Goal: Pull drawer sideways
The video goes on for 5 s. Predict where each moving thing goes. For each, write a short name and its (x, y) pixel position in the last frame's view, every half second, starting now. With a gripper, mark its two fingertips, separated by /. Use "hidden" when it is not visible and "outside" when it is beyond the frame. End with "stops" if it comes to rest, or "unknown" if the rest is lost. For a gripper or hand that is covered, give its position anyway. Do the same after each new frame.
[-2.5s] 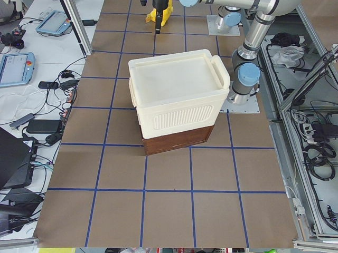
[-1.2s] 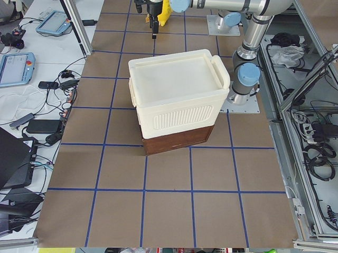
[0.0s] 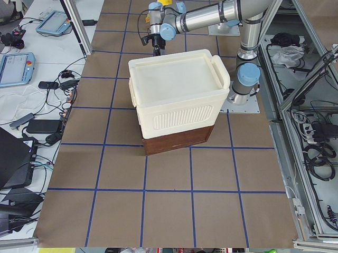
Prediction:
black robot gripper: (157, 63)/(158, 58) (157, 74)/(158, 69) (156, 80)/(157, 75) (155, 82)/(156, 77) (155, 84)/(156, 79) (154, 84)/(155, 79) (154, 85)/(155, 80) (154, 87)/(155, 81) stops

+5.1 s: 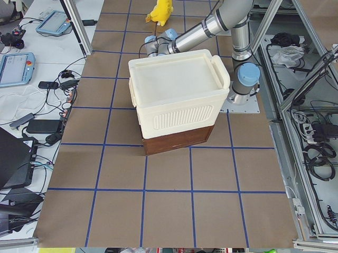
black robot gripper: (153, 89)/(154, 83) (153, 88)/(153, 84) (153, 87)/(153, 84) (153, 87)/(153, 84) (153, 86)/(153, 84) (153, 86)/(153, 84) (153, 86)/(153, 83) (152, 85)/(153, 83) (151, 84)/(152, 82) (150, 83)/(151, 81) (150, 82)/(150, 80)

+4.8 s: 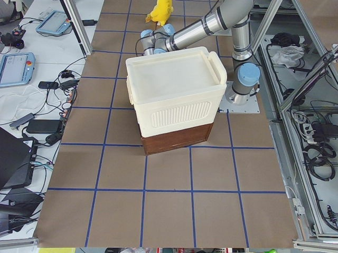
black robot gripper: (149, 82)/(150, 80) (150, 81)/(150, 79) (150, 79)/(151, 77) (151, 77)/(151, 75) (151, 74)/(152, 72) (151, 73)/(152, 71) (152, 72)/(152, 70) (151, 71)/(152, 69) (151, 71)/(152, 69) (151, 69)/(152, 67) (151, 64)/(152, 62)

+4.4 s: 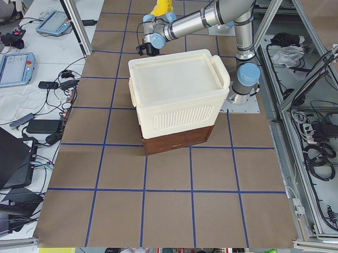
black robot gripper: (151, 70)/(152, 68) (151, 65)/(152, 63) (151, 59)/(152, 57) (153, 51)/(154, 49) (157, 39)/(158, 37) (160, 35)/(160, 33) (161, 37)/(161, 35) stops

